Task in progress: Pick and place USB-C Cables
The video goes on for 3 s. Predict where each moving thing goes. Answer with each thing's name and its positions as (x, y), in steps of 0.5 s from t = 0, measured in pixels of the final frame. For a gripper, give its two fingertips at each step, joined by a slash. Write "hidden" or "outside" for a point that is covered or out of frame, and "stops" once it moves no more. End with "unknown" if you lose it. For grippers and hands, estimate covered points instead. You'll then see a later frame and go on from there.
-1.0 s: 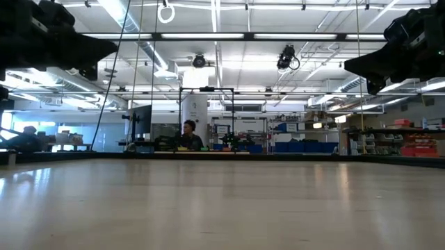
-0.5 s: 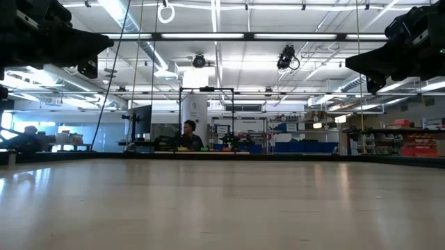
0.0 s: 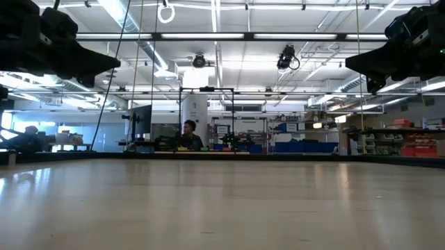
robot's left gripper: (118, 64)/(117, 63) (115, 58)/(113, 57) (111, 48)/(109, 46) stops

